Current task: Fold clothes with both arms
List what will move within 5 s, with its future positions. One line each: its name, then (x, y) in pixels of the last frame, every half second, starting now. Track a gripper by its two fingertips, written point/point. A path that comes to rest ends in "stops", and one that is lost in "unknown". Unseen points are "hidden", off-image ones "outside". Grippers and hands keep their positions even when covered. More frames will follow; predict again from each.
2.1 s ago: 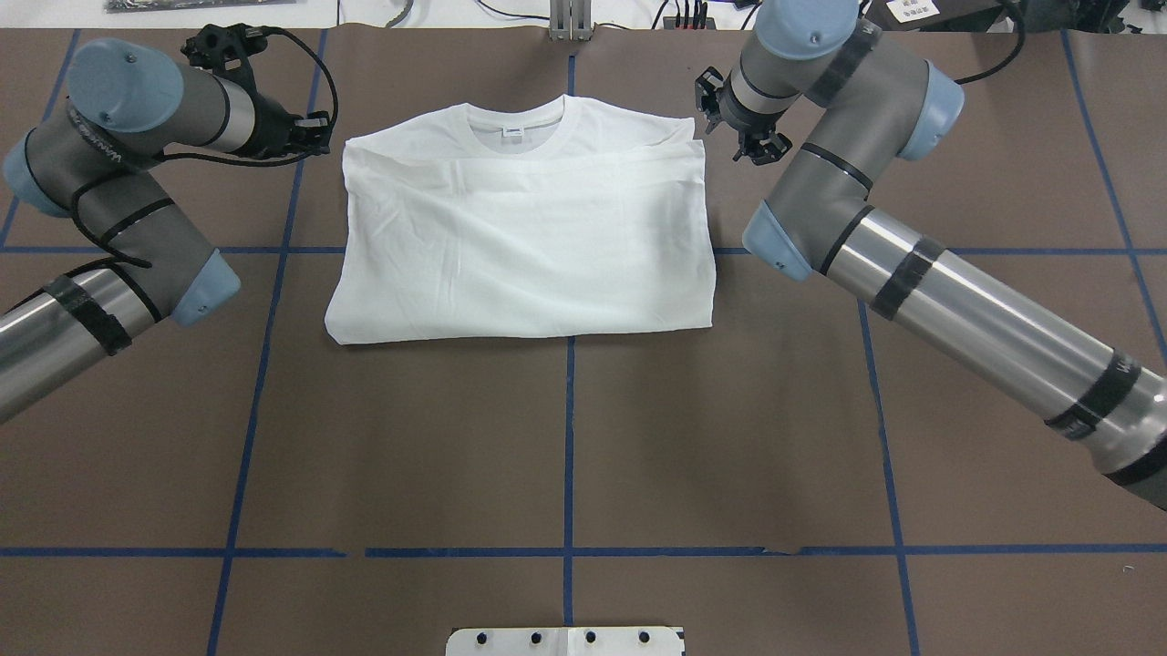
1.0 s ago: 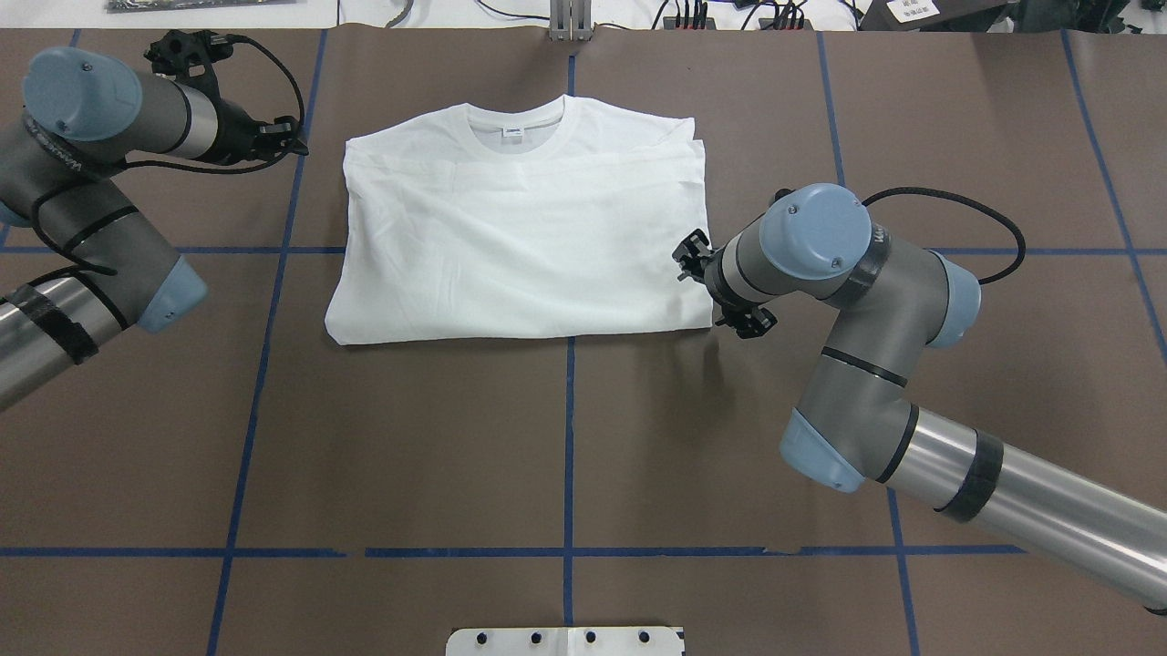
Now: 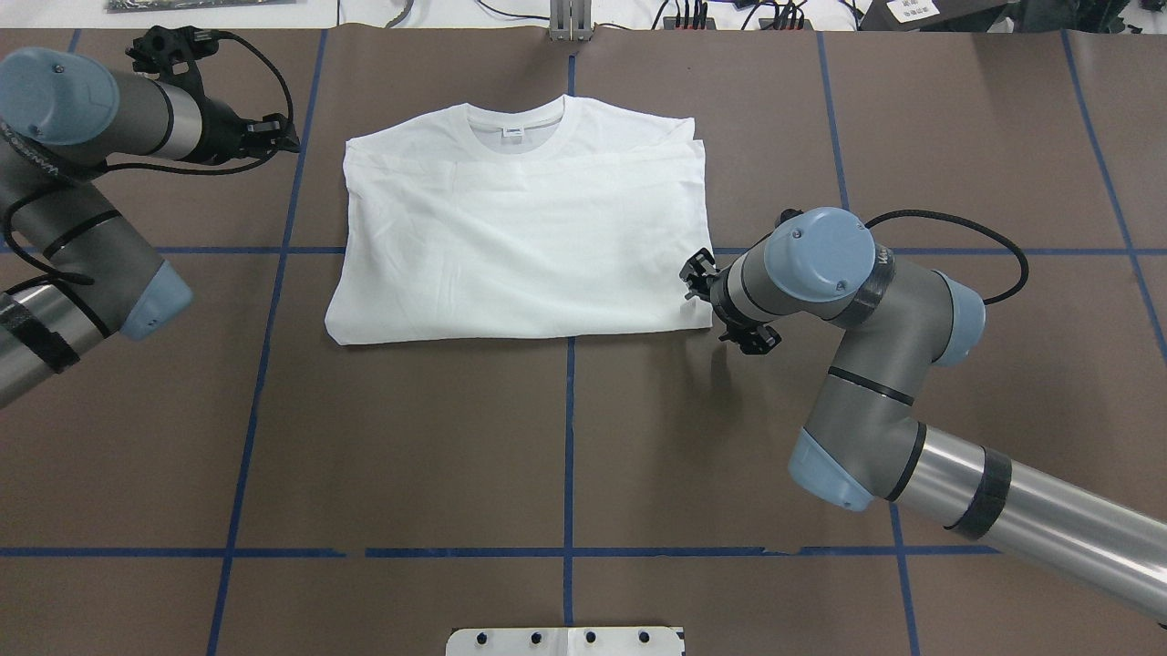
white T-shirt: (525, 224) (535, 233) (546, 242) (610, 325) (669, 456) (669, 456) (669, 456) (669, 456) (646, 435) (607, 399) (568, 364)
robot's left gripper: (267, 152)/(299, 146) (259, 154)/(290, 149) (258, 153)/(289, 148) (281, 165)/(312, 159) (339, 230)/(369, 212) (409, 370)/(449, 346) (422, 430)/(464, 408) (428, 446)/(466, 427) (440, 439)/(452, 433) (418, 361)/(418, 361) (407, 214)/(408, 214)
robot's right gripper: (693, 297)/(724, 333) (699, 313)/(705, 320) (708, 309)/(708, 310) (753, 471)/(754, 472) outside (765, 568)/(821, 629) (752, 361)/(802, 432) (745, 328)/(793, 395) stops

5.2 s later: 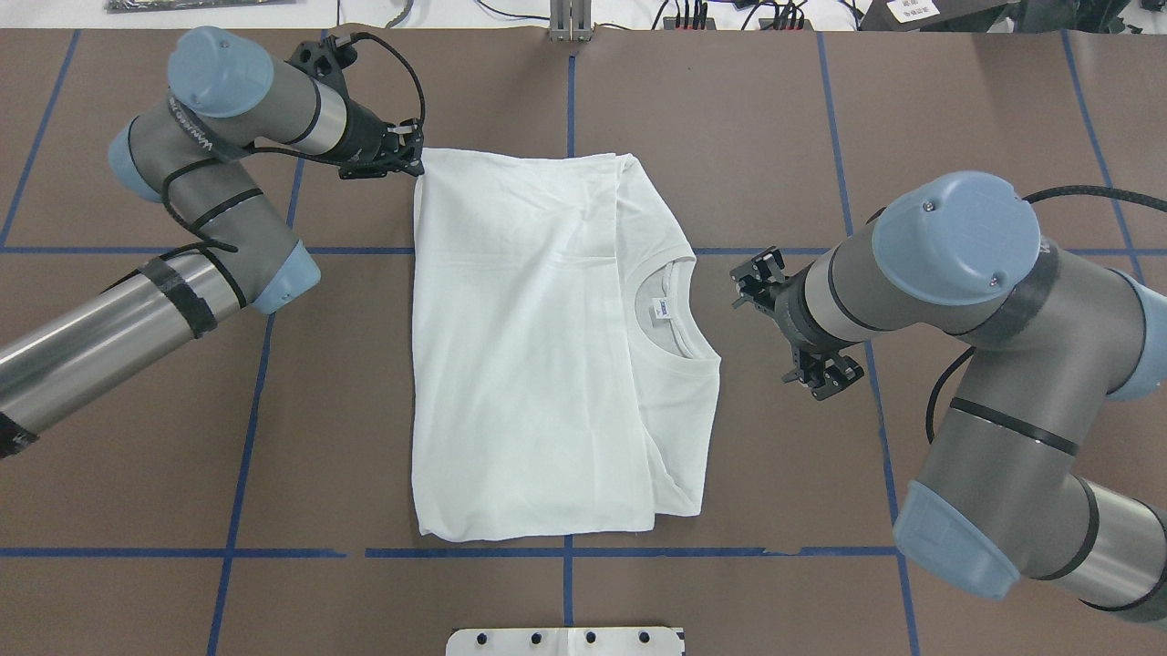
robot's left gripper: (420, 172)/(421, 171) (405, 149)/(429, 138) (363, 154)/(388, 141) (349, 160)/(373, 147) (344, 163)/(369, 150) (345, 163)/(369, 150) (345, 161)/(370, 148) (344, 163)/(370, 150) (369, 212)/(394, 193) (391, 373)/(419, 350) (418, 492)/(451, 466)
robot's right gripper: (741, 307)/(787, 373) (699, 339)/(746, 401) (646, 431)/(690, 493) (623, 467)/(666, 529) (621, 469)/(663, 529) (622, 476)/(662, 533) (633, 493)/(649, 517) (637, 503)/(638, 503) (644, 500)/(644, 500) stops

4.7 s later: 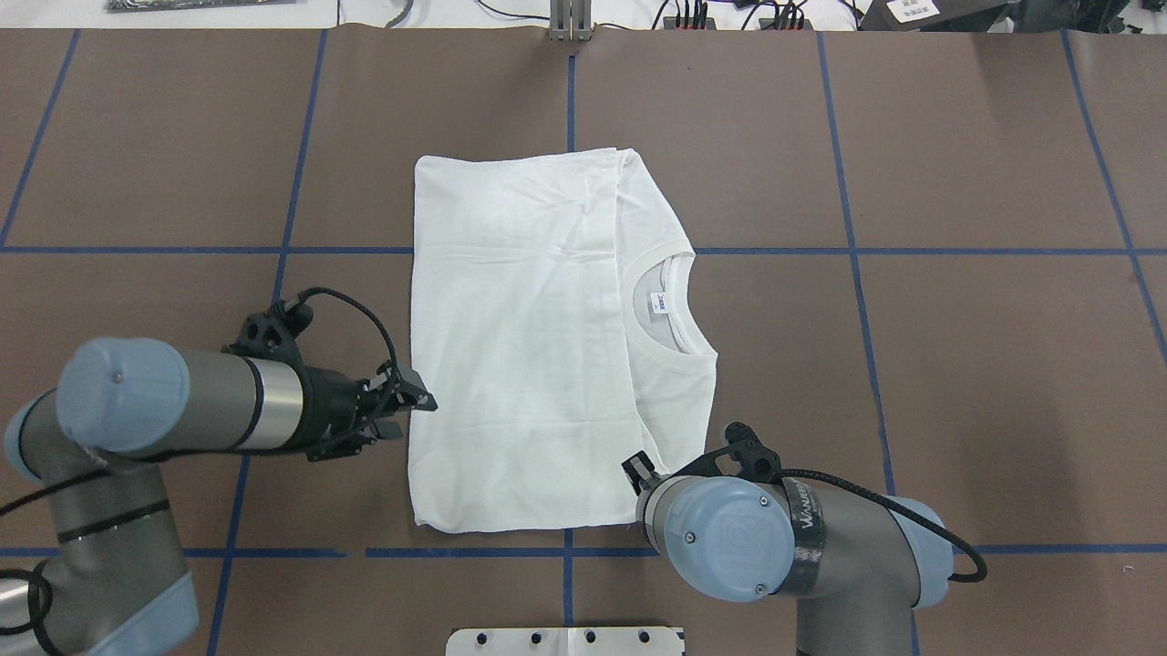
white T-shirt: (549, 344) (549, 344) (549, 344) (549, 344) (551, 349) (562, 369) (576, 383) (579, 358) (587, 326) (580, 309) (579, 303)
robot's left gripper: (401, 423)/(432, 398) (419, 510)/(453, 483) (415, 534)/(449, 510) (417, 531)/(437, 516) (422, 525)/(423, 525) (440, 527)/(441, 527) (448, 541)/(449, 540) (447, 439)/(448, 439) (466, 302)/(467, 301) (467, 247)/(467, 247) (456, 226)/(457, 225)
robot's right gripper: (652, 503)/(652, 504) (651, 504)/(651, 504) (648, 504)/(648, 504) (647, 504)/(647, 504) (647, 504)/(647, 504) (658, 528)/(658, 528) (690, 553)/(691, 553) (698, 411)/(698, 411) (683, 292)/(683, 292) (643, 210)/(643, 211) (634, 195)/(634, 196)

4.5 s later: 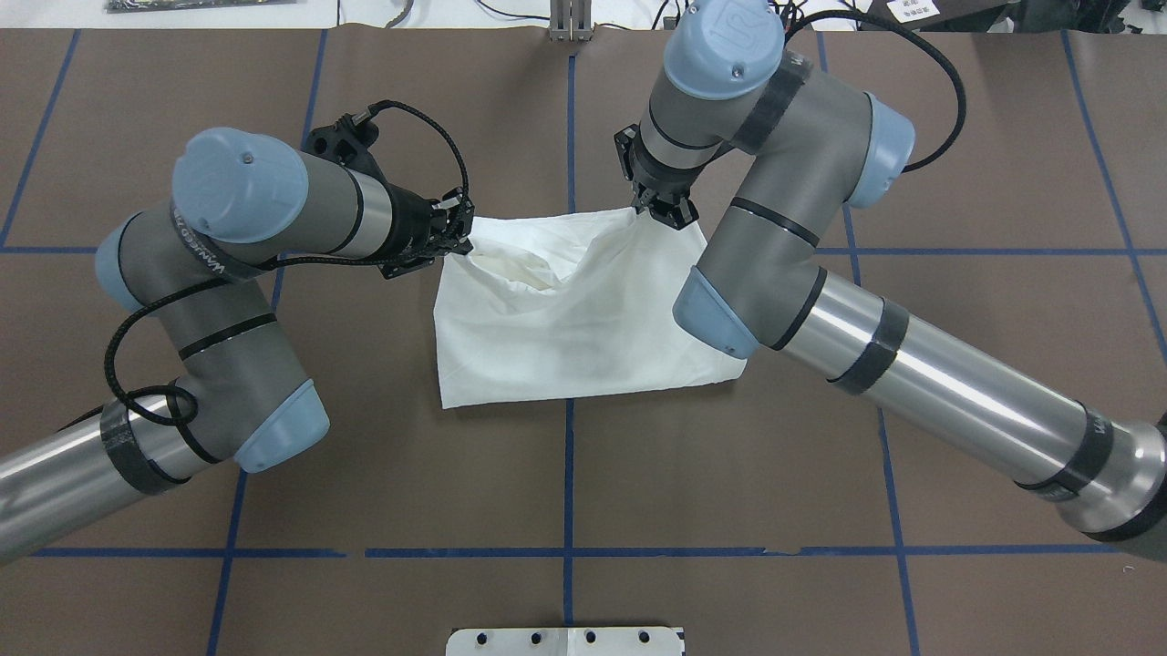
robot's left gripper: (466, 245)/(467, 245) (453, 224)/(456, 222) (387, 174)/(417, 154) (348, 152)/(380, 136) (186, 145)/(221, 145) outside outside outside outside stops
robot's right gripper: (641, 207)/(641, 208) (634, 195)/(634, 196) (665, 143)/(694, 173) (751, 125)/(804, 162) (953, 117)/(1018, 142) outside outside outside outside stops

